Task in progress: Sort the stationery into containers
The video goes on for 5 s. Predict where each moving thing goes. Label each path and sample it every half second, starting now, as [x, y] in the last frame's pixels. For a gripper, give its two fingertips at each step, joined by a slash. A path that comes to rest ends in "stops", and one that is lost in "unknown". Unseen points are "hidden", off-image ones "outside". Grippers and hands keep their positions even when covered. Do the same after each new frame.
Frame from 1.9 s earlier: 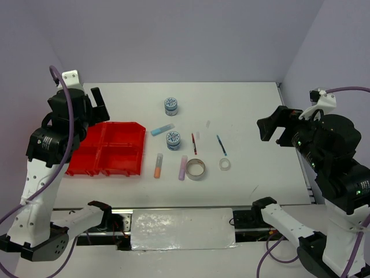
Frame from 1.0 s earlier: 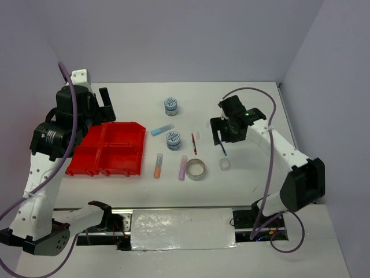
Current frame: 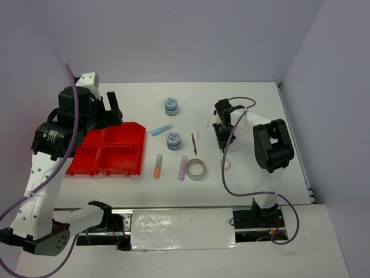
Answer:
blue pen: [221, 145] [234, 130] [244, 120] [245, 133] [243, 139] [241, 140] [242, 139] [243, 140] [244, 141] [239, 146] [220, 147]
clear pen cap: [208, 124] [208, 124] [208, 124] [208, 124] hidden hidden hidden hidden hidden [204, 127] [204, 97]
robot's left gripper: [97, 115]/[121, 113] [139, 93]/[160, 91] [196, 111]/[210, 114] [205, 114]/[216, 117] [204, 121]/[212, 123] [205, 122]/[211, 124] [207, 124]/[210, 125] [204, 126]/[208, 128] [205, 128]/[207, 129] [201, 132]/[203, 133] [203, 98]/[204, 98]
robot's right gripper: [220, 148]/[224, 147] [230, 135]/[230, 135] [242, 128]/[242, 128] [244, 139]/[244, 139] [241, 143]/[241, 143] [240, 143]/[240, 143] [241, 142]/[241, 142] [242, 143]/[242, 143] [243, 144]/[243, 144] [239, 149]/[239, 149] [217, 150]/[217, 150]

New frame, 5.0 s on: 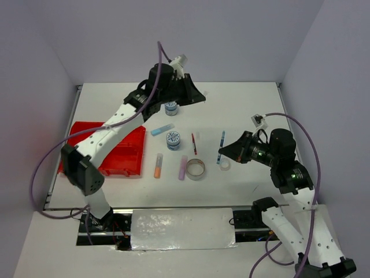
blue pen: [221, 147] [197, 135] [181, 130] [178, 126] [177, 124] [178, 123] [178, 120] [178, 119] [180, 118] stops
clear pen cap: [205, 97] [189, 93] [182, 98] [179, 99] [180, 99] [180, 100] [179, 99] [178, 99] [179, 98] stops
robot's left gripper: [203, 99]/[205, 98] [185, 93]/[187, 93] [180, 100]/[181, 100] [177, 100]/[178, 101] [178, 100]/[179, 101] [178, 100]/[179, 100] [179, 102]/[180, 103] [177, 101]/[178, 101] [177, 101]/[179, 102] [180, 104]/[184, 107] [184, 107]/[185, 108]
robot's right gripper: [220, 150]/[220, 150] [193, 141]/[193, 141] [181, 135]/[181, 135] [177, 130]/[177, 130] [177, 129]/[177, 129] [177, 128]/[178, 128] [179, 124]/[179, 124] [178, 122]/[178, 122] [179, 122]/[179, 122] [180, 121]/[180, 121] [177, 123]/[181, 119]

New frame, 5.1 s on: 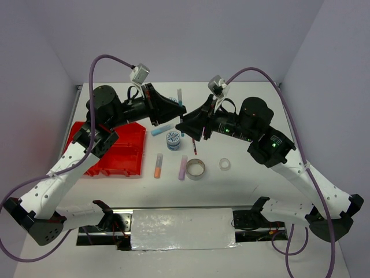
blue pen: [182, 117] [182, 119] [181, 121] [184, 121] [185, 122] [184, 123] [185, 123] [185, 115] [188, 112] [193, 119] [193, 117]
clear pen cap: [180, 96] [180, 97] [179, 100] [181, 101] [182, 102] [181, 104] [181, 104] [182, 96] [182, 89] hidden hidden
robot's left gripper: [185, 108]/[186, 109] [186, 109]/[187, 110] [175, 103]/[183, 116] [173, 102]/[184, 113] [169, 89]/[181, 101] [176, 87]/[185, 94] [183, 97]/[186, 99] [188, 95]/[188, 95] [189, 94]/[189, 94] [199, 105]/[199, 105] [205, 97]/[205, 97]
robot's right gripper: [175, 125]/[180, 118] [174, 121]/[176, 118] [174, 122]/[175, 120] [177, 122]/[179, 121] [179, 123]/[180, 122] [178, 125]/[180, 124] [179, 124]/[180, 122] [180, 118]/[181, 116] [182, 109]/[183, 108] [191, 121]/[193, 120] [188, 115]/[188, 114]

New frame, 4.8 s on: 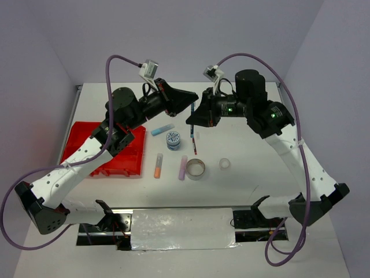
blue pen: [193, 119] [194, 116] [195, 113] [197, 108] [203, 101] [196, 107] [187, 111] [176, 109] [165, 107] [142, 113] [121, 126]
clear pen cap: hidden hidden hidden [193, 88] [199, 82] [190, 88] [180, 92] [168, 91] [156, 89] hidden hidden
robot's left gripper: [200, 99]/[200, 99] [205, 102]/[205, 102] [205, 109]/[205, 109] [195, 101]/[198, 103] [194, 126]/[199, 127] [185, 116]/[190, 124] [179, 105]/[185, 115] [180, 102]/[183, 108] [180, 103]/[181, 104] [119, 102]/[121, 100] [114, 118]/[115, 116]
robot's right gripper: [186, 119]/[187, 118] [188, 115]/[189, 114] [191, 124]/[192, 123] [191, 107]/[192, 105] [194, 99]/[194, 96] [190, 99]/[190, 97] [179, 114]/[180, 112] [174, 120]/[174, 117] [170, 126]/[176, 107] [199, 128]/[212, 114] [201, 136]/[214, 122]

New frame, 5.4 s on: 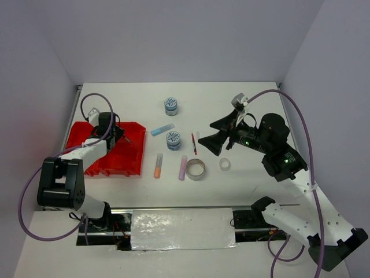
red pen: [194, 144] [194, 144] [194, 144] [194, 144] [194, 144] [192, 140] [222, 119] [255, 118] [250, 134] [243, 135] [235, 137]
robot's left gripper: [118, 132]/[119, 130] [114, 134]/[124, 123] [112, 99]/[127, 88] [114, 124]/[133, 117] [115, 129]/[134, 124] [116, 130]/[135, 125] [137, 120]/[155, 116] [188, 125]/[203, 125] [189, 134]/[202, 134] [190, 135]/[200, 135] [194, 135]/[194, 135]
robot's right gripper: [199, 139]/[210, 124] [196, 139]/[207, 124] [194, 143]/[212, 141] [188, 144]/[200, 141] [189, 146]/[198, 144] [193, 147]/[195, 147] [214, 97]/[215, 97] [258, 126]/[260, 127] [250, 139]/[251, 140] [242, 140]/[243, 140] [237, 138]/[239, 138]

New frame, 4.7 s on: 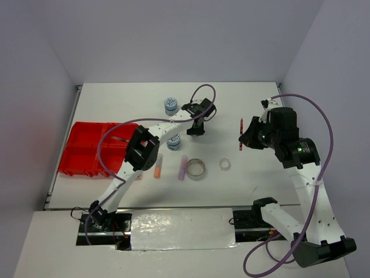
red pen: [241, 134] [231, 139] [205, 147] [175, 137] [166, 139] [165, 137] [163, 135] [162, 136] [161, 135] [161, 135] [162, 132]
clear pen cap: [198, 136] [190, 142] [177, 115] [163, 109] [159, 111] [157, 112] [157, 111] [156, 110] [155, 109] stops
robot's left gripper: [191, 135]/[197, 135] [191, 138]/[191, 138] [176, 113]/[177, 112] [162, 108]/[163, 107] [158, 109]/[159, 109] [156, 110]/[157, 110] [156, 110]/[157, 109] [156, 109]/[156, 108] [154, 108]/[155, 108] stops
robot's right gripper: [240, 139]/[242, 139] [231, 142]/[232, 142] [205, 152]/[206, 152] [175, 141]/[176, 141] [166, 145]/[167, 144] [166, 142]/[167, 142] [164, 140]/[165, 140] [162, 142]/[163, 141] [162, 140]/[163, 139] [162, 141]/[163, 140] [164, 137]/[165, 136]

